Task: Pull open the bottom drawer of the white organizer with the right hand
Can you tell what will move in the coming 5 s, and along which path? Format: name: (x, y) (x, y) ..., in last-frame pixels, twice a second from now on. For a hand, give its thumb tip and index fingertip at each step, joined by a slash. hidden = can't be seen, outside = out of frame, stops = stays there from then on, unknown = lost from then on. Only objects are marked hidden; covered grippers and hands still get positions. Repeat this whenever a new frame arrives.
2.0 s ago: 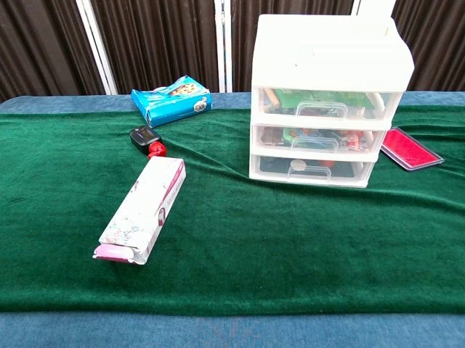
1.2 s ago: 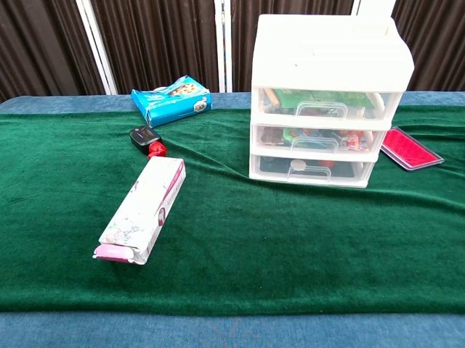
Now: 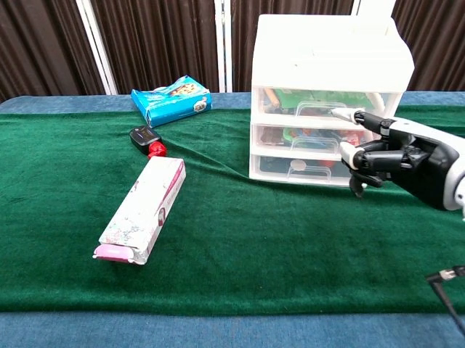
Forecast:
clear drawer with green packets: (323, 91) (323, 91) (322, 91) (321, 90) (318, 91) (317, 92) (316, 95) (317, 98) (319, 101) (320, 104) (320, 105)
black and white robot hand: (342, 143)/(330, 111) (322, 148)/(320, 114) (314, 147)/(313, 116) (306, 143)/(306, 113) (297, 141)/(295, 113) (296, 139)/(292, 113) (297, 141)/(289, 115) (301, 145)/(290, 118) (307, 151)/(292, 122) (333, 149)/(313, 120) (376, 127)/(358, 86)

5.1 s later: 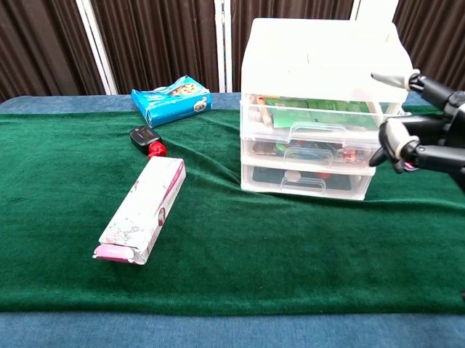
clear drawer with green packets: (320, 105) (320, 105) (320, 105) (320, 105) (320, 105) (320, 105) (321, 108) (323, 116) (326, 123) (330, 130) (331, 137)
black and white robot hand: (389, 120)/(371, 75) (395, 122)/(363, 92) (390, 126)/(358, 99) (391, 131)/(357, 103) (389, 131)/(353, 107) (382, 131)/(347, 113) (382, 128)/(348, 127) (390, 131)/(354, 136) (402, 136)/(365, 142) (416, 139)/(376, 149) (424, 144)/(384, 155)

